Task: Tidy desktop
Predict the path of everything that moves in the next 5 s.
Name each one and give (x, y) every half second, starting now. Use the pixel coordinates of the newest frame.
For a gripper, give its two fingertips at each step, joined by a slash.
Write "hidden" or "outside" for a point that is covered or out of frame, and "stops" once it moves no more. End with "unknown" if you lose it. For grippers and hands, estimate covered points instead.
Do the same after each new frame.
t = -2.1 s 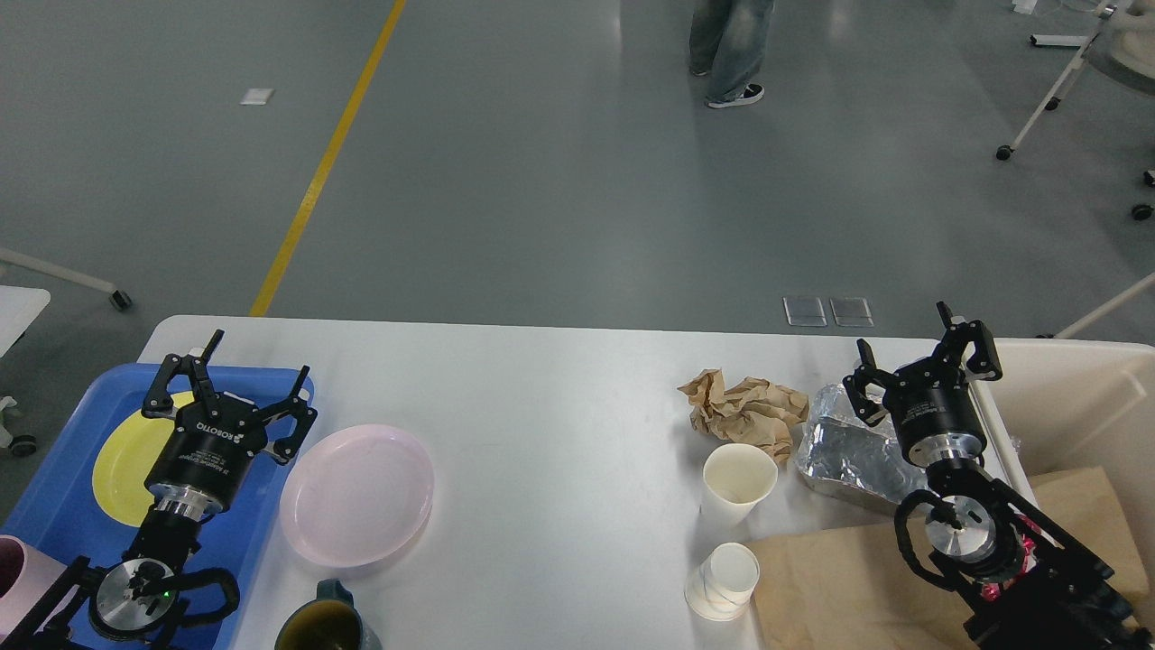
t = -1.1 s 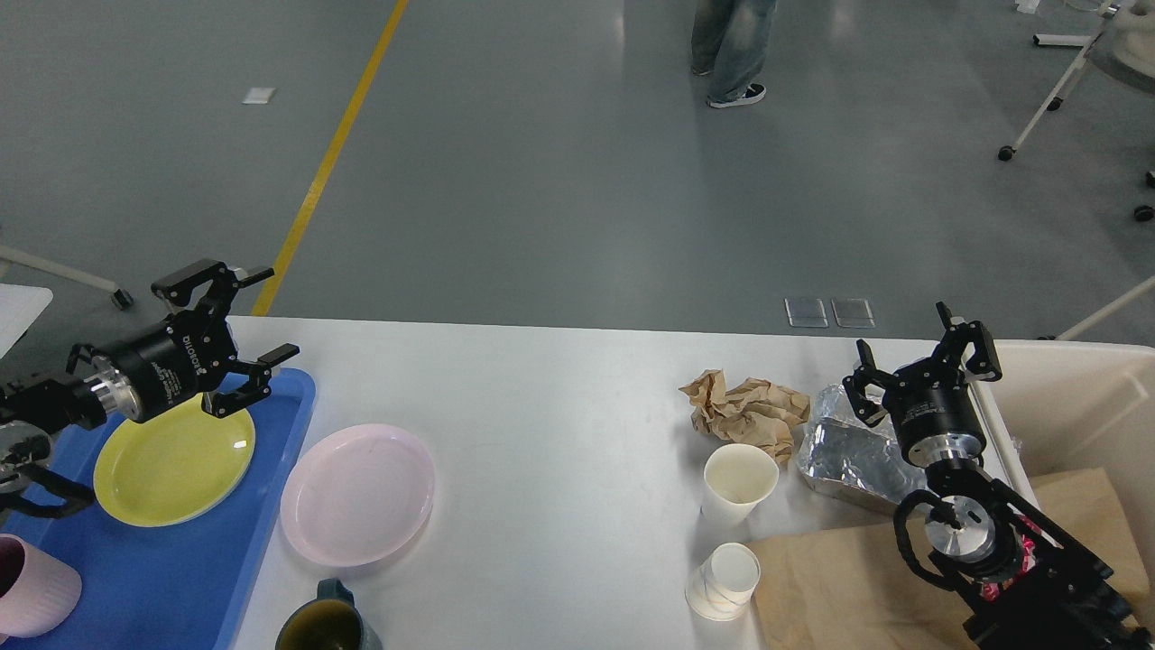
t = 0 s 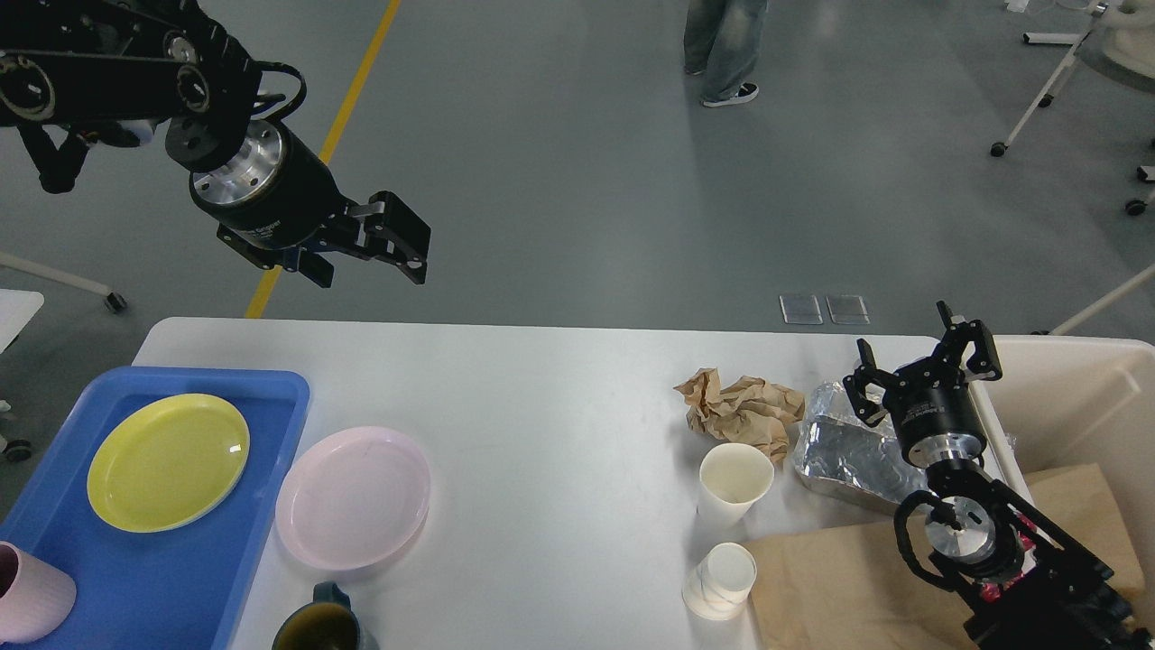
dark teal mug: (327, 632) (327, 632) (327, 632) (327, 632) (327, 632) (327, 632) (327, 632) (329, 627) (286, 525) (225, 430) (169, 463)
robot's left gripper: (412, 263)/(328, 268) (444, 320)/(330, 328) (432, 356)/(325, 367) (308, 484)/(207, 497) (296, 606)/(217, 614) (315, 635)/(242, 637) (315, 643)/(292, 644) outside (247, 546)/(247, 546) (178, 430)/(178, 430) (117, 473)/(117, 473)

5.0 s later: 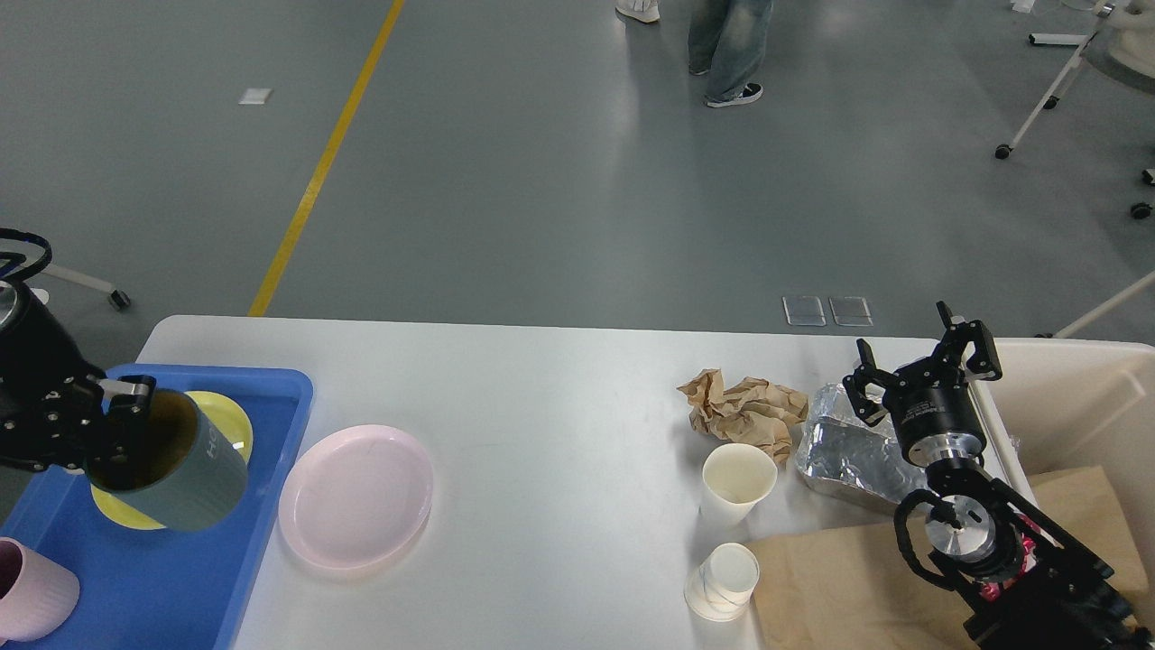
dark teal mug: (170, 460) (163, 506) (157, 551) (152, 590) stops
robot's left gripper: (122, 467)/(122, 467) (44, 549)/(44, 549) (74, 605)/(72, 606) (135, 573)/(49, 616) (65, 529)/outside (164, 394)/(54, 420) (354, 343)/(246, 355) (352, 397)/(266, 436) (342, 494)/(284, 556) (317, 525)/(276, 576) (320, 523)/(291, 567)

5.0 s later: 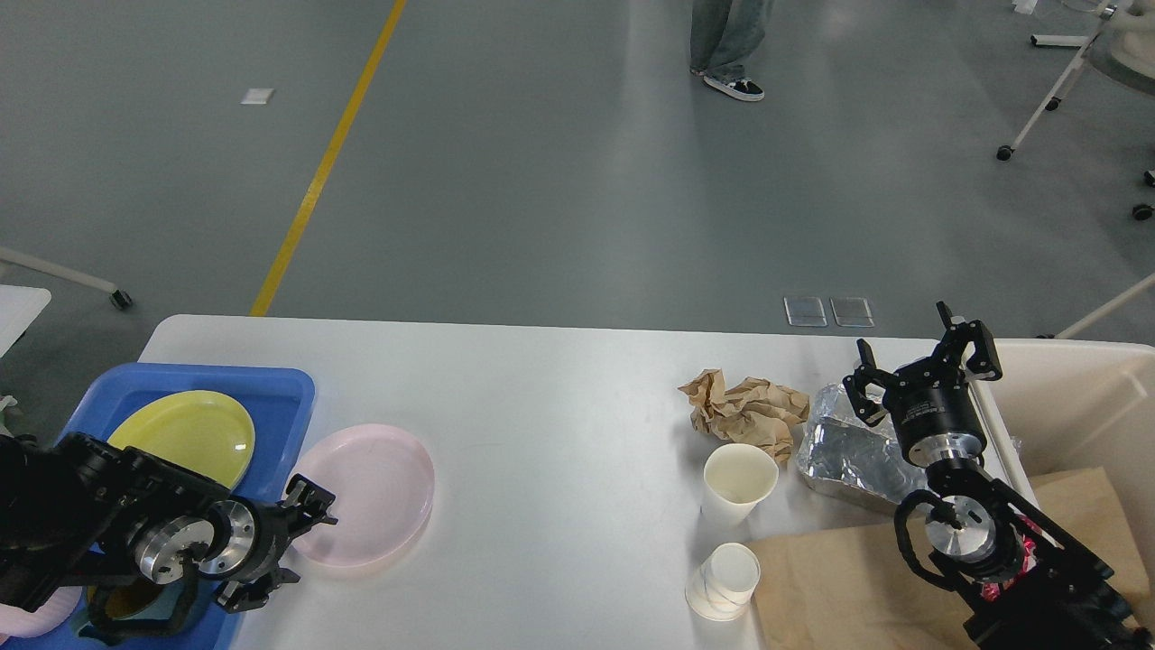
pink plate: (357, 497) (361, 493) (363, 491) (370, 472) (308, 369) (272, 311) (203, 276) (123, 334) (138, 417) (154, 436) (163, 441)
robot's left gripper: (318, 523)/(288, 568) (320, 536)/(309, 554) (317, 551)/(314, 557) (322, 552)/(322, 552) (240, 432)/(240, 432) (166, 364)/(166, 364) (141, 316)/(141, 316) (46, 393)/(46, 393) (82, 480)/(82, 480) (113, 501)/(104, 515) (124, 470)/(82, 539)

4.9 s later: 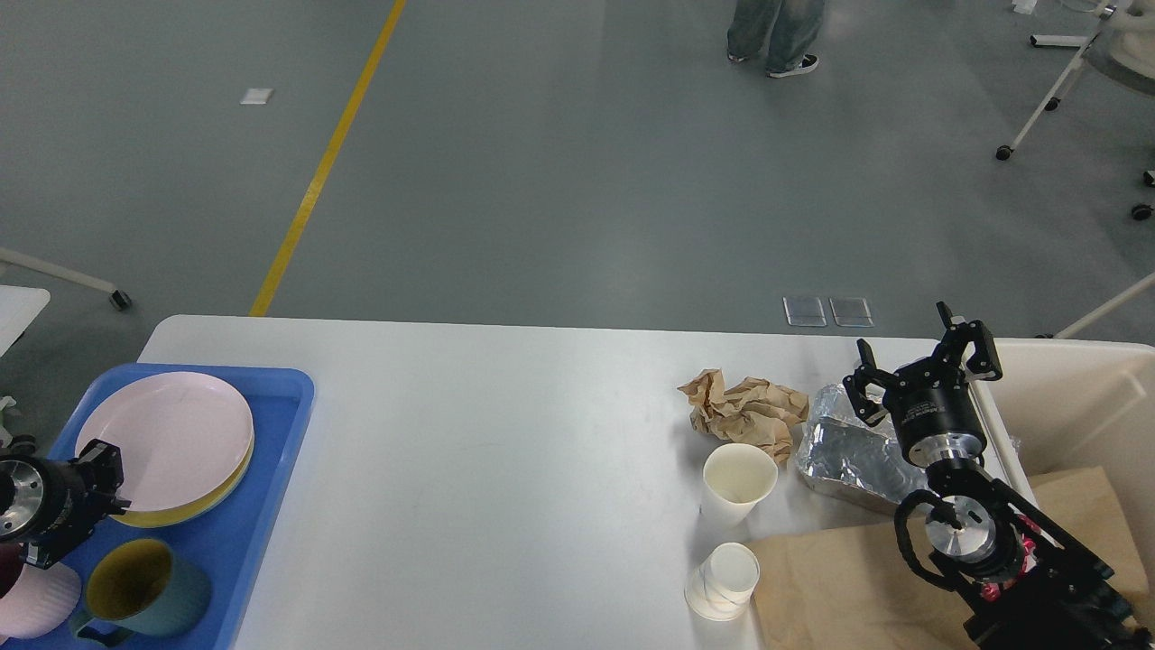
robot's left gripper: (124, 471)/(82, 540) (118, 485)/(102, 512) (93, 498)/(86, 511) (96, 473)/(53, 545) (101, 388)/(68, 461) (138, 194)/(162, 269) (156, 169)/(236, 212) (160, 298)/(242, 330) (160, 288)/(245, 320) (121, 299)/(206, 326) (122, 302)/(208, 329)

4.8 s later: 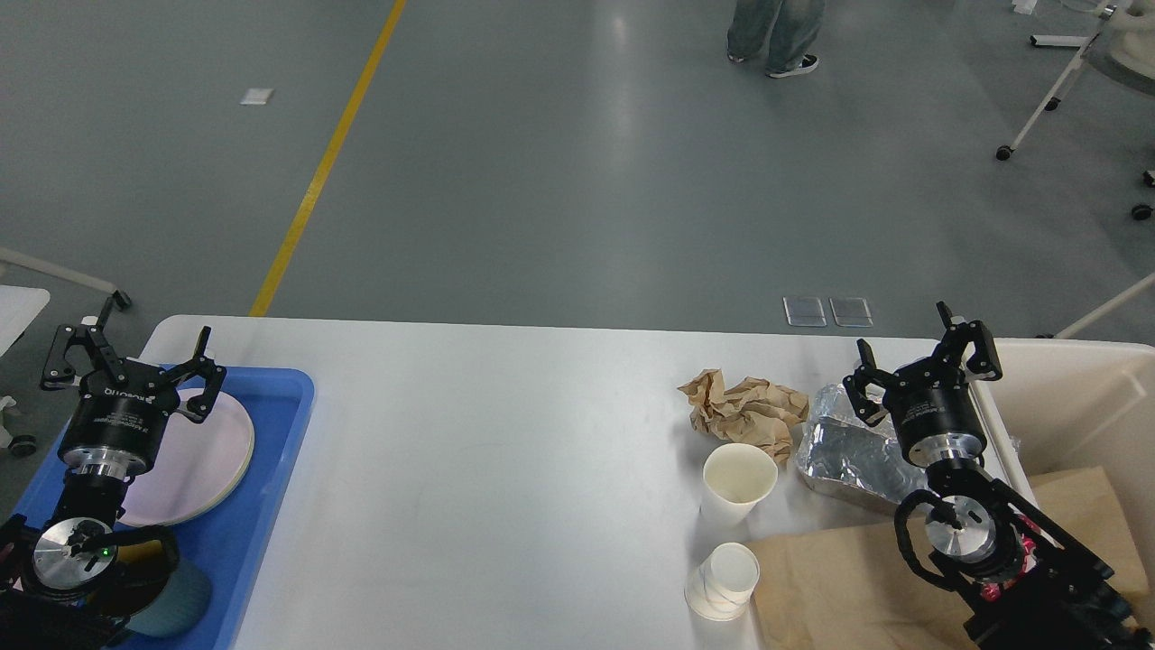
robot's left gripper: (118, 304)/(203, 331) (224, 317)/(305, 342) (205, 311)/(287, 332) (197, 278)/(277, 309) (191, 298)/(268, 330) stops
robot's right gripper: (941, 300)/(869, 334) (941, 300)/(869, 334) (941, 300)/(869, 334) (941, 300)/(869, 334) (941, 300)/(869, 334) (941, 300)/(869, 334) (940, 300)/(869, 334) (999, 265)/(922, 301) (1026, 287)/(948, 324) (958, 333)/(896, 376) (941, 251)/(871, 293)

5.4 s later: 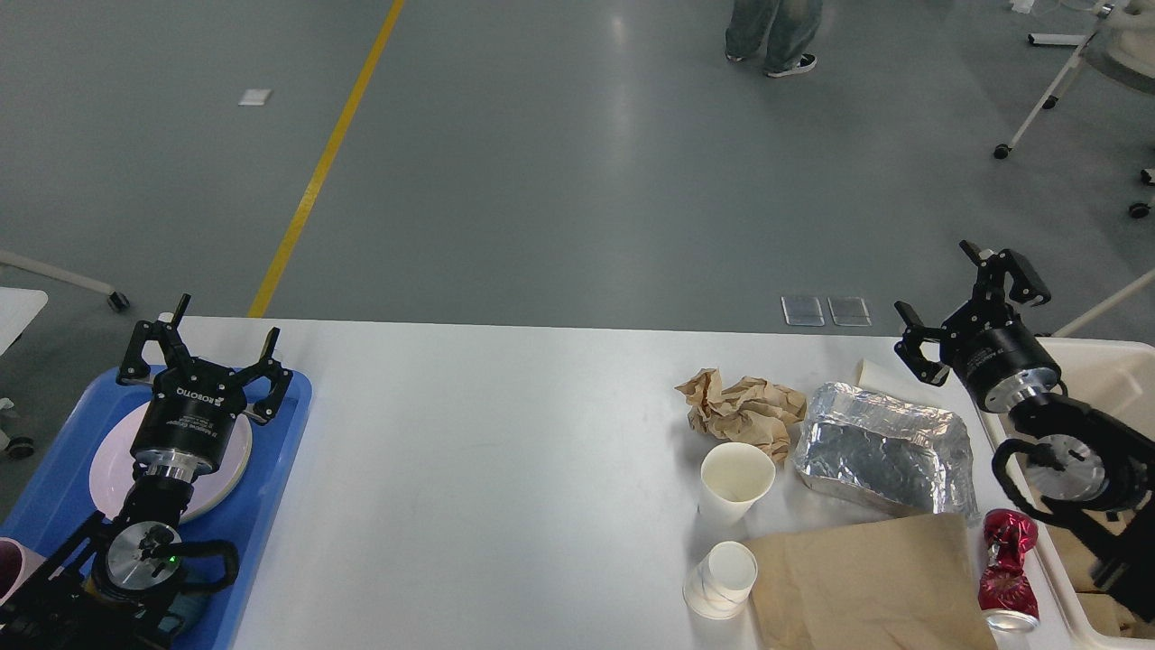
flat brown paper bag: (870, 599) (870, 599) (870, 599) (870, 599) (870, 600) (871, 601) (872, 603) (867, 619) (859, 621) (847, 573) (881, 459)
robot's right gripper: (961, 235)/(905, 292) (862, 193)/(890, 252) (739, 326)/(823, 337) (842, 451)/(949, 465) (876, 435)/(977, 486) (880, 577)/(964, 648) (895, 598)/outside outside outside (887, 606)/(887, 606) (933, 434)/(933, 434)

